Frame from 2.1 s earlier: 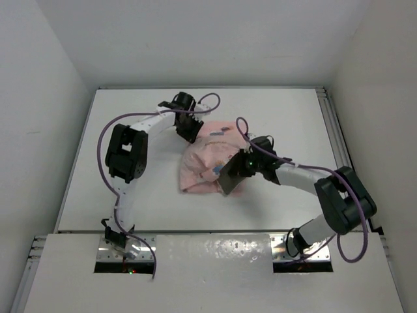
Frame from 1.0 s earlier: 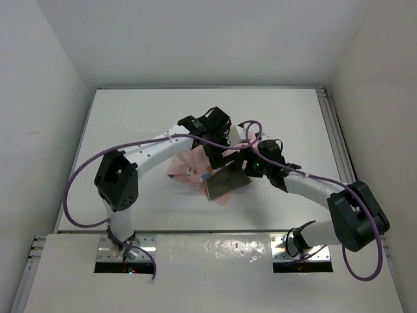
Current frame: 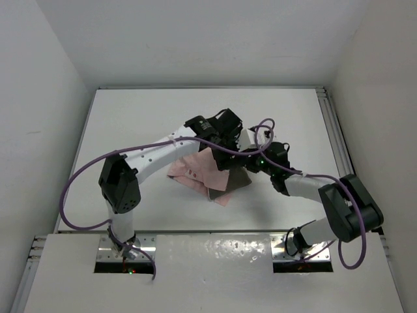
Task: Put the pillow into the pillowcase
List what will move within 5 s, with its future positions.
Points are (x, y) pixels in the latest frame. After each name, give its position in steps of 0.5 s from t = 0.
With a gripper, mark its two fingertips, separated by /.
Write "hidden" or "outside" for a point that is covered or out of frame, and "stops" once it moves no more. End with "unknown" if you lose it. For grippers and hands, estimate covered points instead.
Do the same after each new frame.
grey pillow: (223, 175) (223, 175) (223, 175) (211, 181) (201, 160) (200, 137) (210, 133) (214, 133) (211, 136) (200, 126) (183, 113)
pink patterned pillowcase: (211, 164) (212, 162) (212, 163) (209, 168) (210, 169) (208, 162) (199, 156) (199, 157) (200, 158) (207, 142) (215, 119)
robot's left gripper: (225, 152)/(230, 169) (223, 162)/(230, 179) (225, 166)/(226, 167) (214, 165)/(214, 167) (204, 138)/(205, 139) (200, 110)/(202, 112) (201, 111)/(202, 113) (202, 113)/(204, 114) (203, 116)/(204, 117) (182, 95)/(184, 96) (183, 88)/(185, 89)
robot's right gripper: (231, 157)/(238, 161) (231, 156)/(237, 161) (237, 157)/(240, 159) (226, 172)/(237, 174) (227, 164)/(228, 164) (237, 140)/(241, 140) (231, 153)/(250, 152) (226, 128)/(244, 129) (223, 126)/(231, 125) (231, 104)/(232, 104) (223, 94)/(223, 94)

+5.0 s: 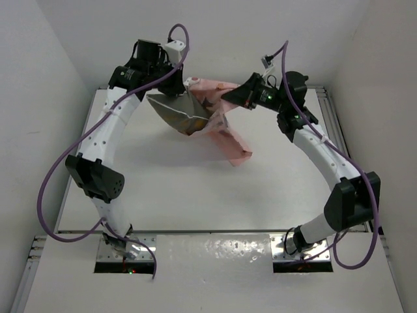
grey pillow: (182, 112) (205, 169) (205, 172) (205, 174) (203, 168) (195, 133) (203, 118) (217, 132) (215, 125) (210, 120) (206, 105)
pink patterned pillowcase: (216, 117) (198, 135) (197, 138) (195, 135) (196, 131) (199, 106) (202, 98) (213, 110) (208, 93) (201, 79) (205, 80)
robot's left gripper: (183, 89)/(185, 90) (198, 147)/(206, 155) (198, 138)/(204, 155) (192, 165)/(194, 181) (191, 147)/(191, 148) (157, 72)/(159, 73) (140, 51)/(141, 52) (169, 84)/(170, 84) (131, 7)/(133, 8) (149, 56)/(150, 56) (140, 42)/(142, 43)
robot's right gripper: (222, 96)/(222, 96) (234, 148)/(234, 148) (230, 153)/(231, 153) (230, 156)/(230, 156) (231, 158)/(232, 158) (238, 116)/(239, 116) (254, 74)/(254, 74) (249, 94)/(249, 94) (288, 52)/(288, 51) (258, 66)/(259, 66) (265, 61)/(265, 61)

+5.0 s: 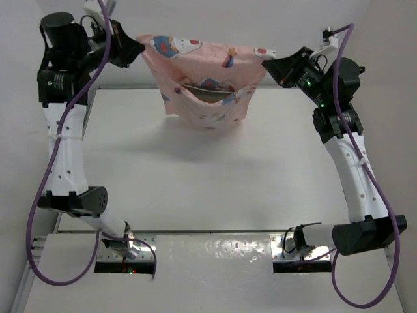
grey pillow: (207, 104) (190, 112) (158, 102) (159, 104) (195, 125) (166, 124) (161, 112) (167, 131) (178, 126) (172, 123) (176, 127)
pink patterned pillowcase: (205, 78) (187, 94) (152, 93) (150, 91) (184, 113) (157, 114) (156, 107) (158, 126) (169, 117) (167, 113) (168, 120)
robot's left gripper: (142, 45)/(143, 45) (137, 36)/(139, 36) (116, 20)/(118, 21) (135, 25)/(137, 26) (135, 32)/(136, 34) (144, 33)/(145, 34) (141, 35)/(142, 36) (145, 36)/(146, 38) (144, 37)/(145, 39) (145, 38)/(146, 39) (147, 40)/(147, 41)
robot's right gripper: (264, 62)/(265, 62) (269, 57)/(269, 57) (275, 37)/(275, 37) (212, 89)/(226, 87) (229, 113)/(239, 107) (187, 124)/(189, 121) (210, 104)/(218, 102) (199, 111)/(199, 111) (206, 125)/(222, 109) (216, 115)/(234, 99) (219, 119)/(236, 99)

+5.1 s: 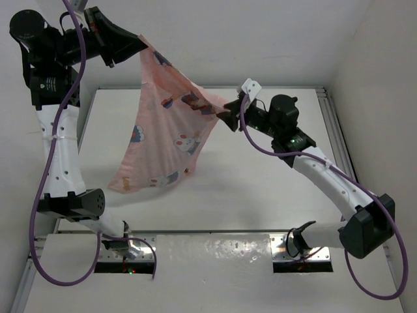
grey pillow: (179, 128) (189, 109) (208, 105) (200, 83) hidden hidden hidden hidden hidden hidden hidden
pink patterned pillowcase: (168, 123) (184, 91) (201, 85) (195, 70) (194, 121) (192, 171) (193, 178) (194, 178) (195, 178) (194, 175) (194, 171)
robot's left gripper: (147, 40)/(147, 42) (118, 16)/(119, 17) (124, 26)/(125, 27) (139, 14)/(140, 14) (152, 74)/(153, 75) (141, 179)/(143, 186) (145, 182)/(147, 200) (158, 151)/(169, 164) (165, 144)/(178, 155) (164, 120)/(176, 131) (148, 117)/(163, 123)
robot's right gripper: (217, 113)/(224, 105) (247, 42)/(247, 42) (257, 29)/(257, 28) (250, 9)/(251, 8) (224, 113)/(224, 113) (230, 208)/(230, 208) (232, 216)/(242, 193) (222, 146)/(225, 145) (213, 119)/(215, 119) (227, 109)/(233, 112) (236, 108)/(245, 114)

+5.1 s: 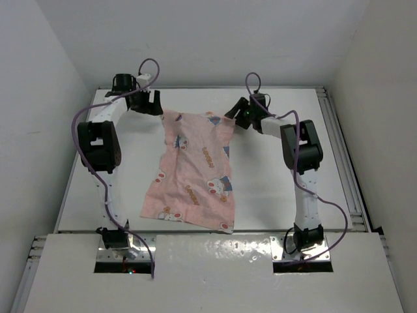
pink patterned pillowcase: (194, 171) (204, 161) (216, 150) (218, 149) (218, 149) (218, 149) (218, 150) stops
robot's left gripper: (148, 109)/(163, 113) (165, 115)/(167, 115) (165, 95)/(166, 95) (174, 104)/(182, 106) (155, 109)/(166, 110) (167, 139)/(178, 143) (177, 174)/(190, 179) (177, 184)/(178, 185) (171, 188)/(179, 193) (140, 140)/(158, 144) (119, 133)/(141, 133)
robot's right gripper: (228, 115)/(236, 121) (231, 117)/(231, 117) (243, 87)/(244, 87) (253, 94)/(267, 106) (277, 107)/(295, 117) (265, 148)/(284, 153) (254, 183)/(266, 187) (263, 190)/(264, 190) (256, 179)/(272, 187) (277, 155)/(299, 164) (290, 155)/(312, 166)

